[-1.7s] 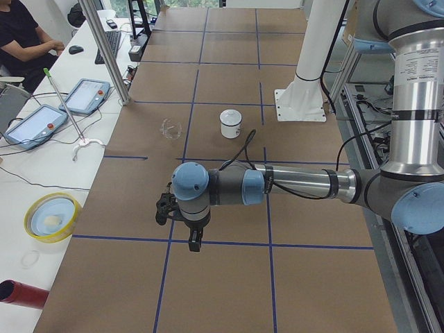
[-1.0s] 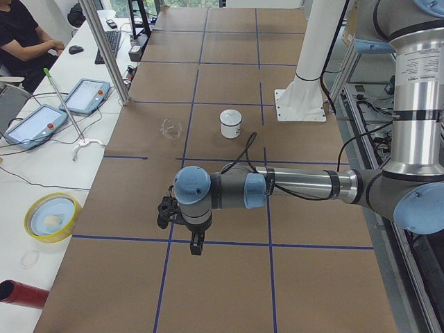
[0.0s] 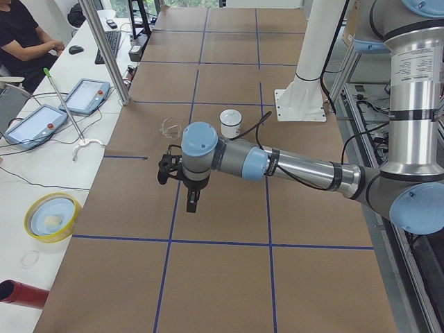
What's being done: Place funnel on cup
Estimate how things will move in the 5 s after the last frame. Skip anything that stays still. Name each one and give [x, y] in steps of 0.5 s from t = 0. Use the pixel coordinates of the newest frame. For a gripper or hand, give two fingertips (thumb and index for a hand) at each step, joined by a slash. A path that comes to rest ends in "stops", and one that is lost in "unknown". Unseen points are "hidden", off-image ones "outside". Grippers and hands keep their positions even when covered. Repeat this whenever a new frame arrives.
robot's left gripper: [192, 208]/[196, 184] [202, 148]/[199, 129] [219, 119]/[213, 104] [228, 114]/[221, 103] [233, 117]/[227, 108] [233, 117]/[228, 109] [233, 118]/[228, 111] [232, 116]/[229, 112] [232, 115]/[229, 110] [231, 112]/[228, 107] [223, 102]/[220, 98]

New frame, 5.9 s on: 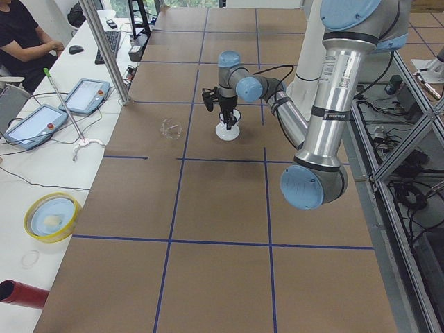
white round lid: [228, 130] [231, 143] [237, 145] [243, 146] stops
human hand on the left: [61, 46]/[60, 53] [61, 46]/[60, 53] [61, 46]/[60, 53] [61, 46]/[60, 53] [61, 46]/[60, 53] [61, 46]/[60, 53] [61, 46]/[60, 53] [61, 46]/[60, 53] [61, 46]/[61, 52] [63, 40]/[66, 45] [64, 39]/[68, 42]
robot's left gripper: [229, 129]/[226, 124] [231, 143]/[228, 138] [240, 145]/[237, 141] [244, 146]/[241, 141] [243, 146]/[239, 138] [229, 142]/[221, 129] [206, 128]/[196, 115] [186, 122]/[174, 108] [180, 123]/[167, 110] [178, 125]/[165, 113] [176, 127]/[166, 114]

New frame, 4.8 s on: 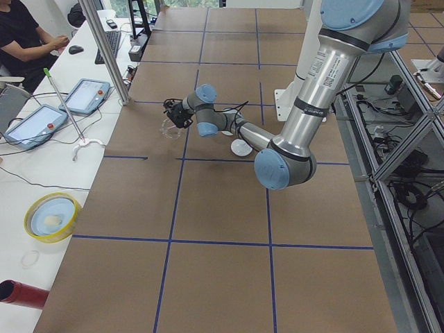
clear funnel: [171, 128] [171, 128] [171, 128] [171, 128] [170, 129] [170, 130] [170, 129] [177, 112] [184, 95] [203, 97] [222, 101]
human hand on the left: [64, 37]/[69, 41] [64, 40]/[68, 43] [63, 43]/[67, 45] [63, 44]/[67, 46] [63, 45]/[66, 47] [62, 46]/[66, 48] [62, 47]/[65, 49] stops
robot's left gripper: [177, 126]/[166, 114] [175, 128]/[166, 114] [171, 128]/[161, 116] [167, 127]/[160, 118] [166, 127]/[161, 120] [165, 126]/[161, 122] [163, 123]/[163, 123] [158, 99]/[157, 99] [177, 85]/[176, 84] [202, 93]/[201, 93] [218, 99]/[218, 99]

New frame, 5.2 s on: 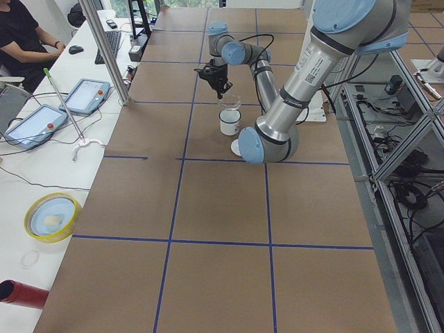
clear funnel: [229, 103] [232, 107] [234, 110] [233, 111] [232, 111] stops
human hand on the left: [60, 49]/[63, 51] [60, 49]/[63, 51] [60, 49]/[63, 51] outside outside outside outside outside [63, 44]/[67, 43] [60, 47]/[64, 48] [58, 50]/[61, 53]
robot's left gripper: [222, 100]/[222, 100] [226, 104]/[225, 104] [226, 106]/[226, 106] [226, 107]/[225, 107] [225, 108]/[225, 107] [225, 109]/[224, 109] [224, 109]/[224, 109] [224, 110]/[222, 108] [218, 107]/[208, 98] [199, 113]/[194, 101] [185, 146]/[187, 130]

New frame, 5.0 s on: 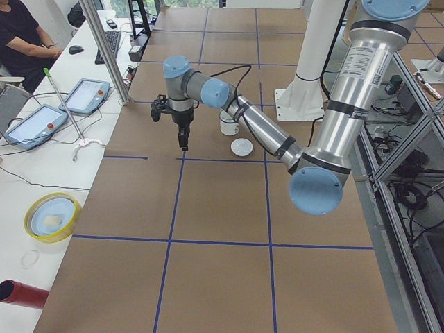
robot's left gripper: [185, 149]/[187, 133] [180, 195]/[185, 174] [185, 229]/[190, 205] [194, 240]/[198, 215] [196, 244]/[199, 218] stops

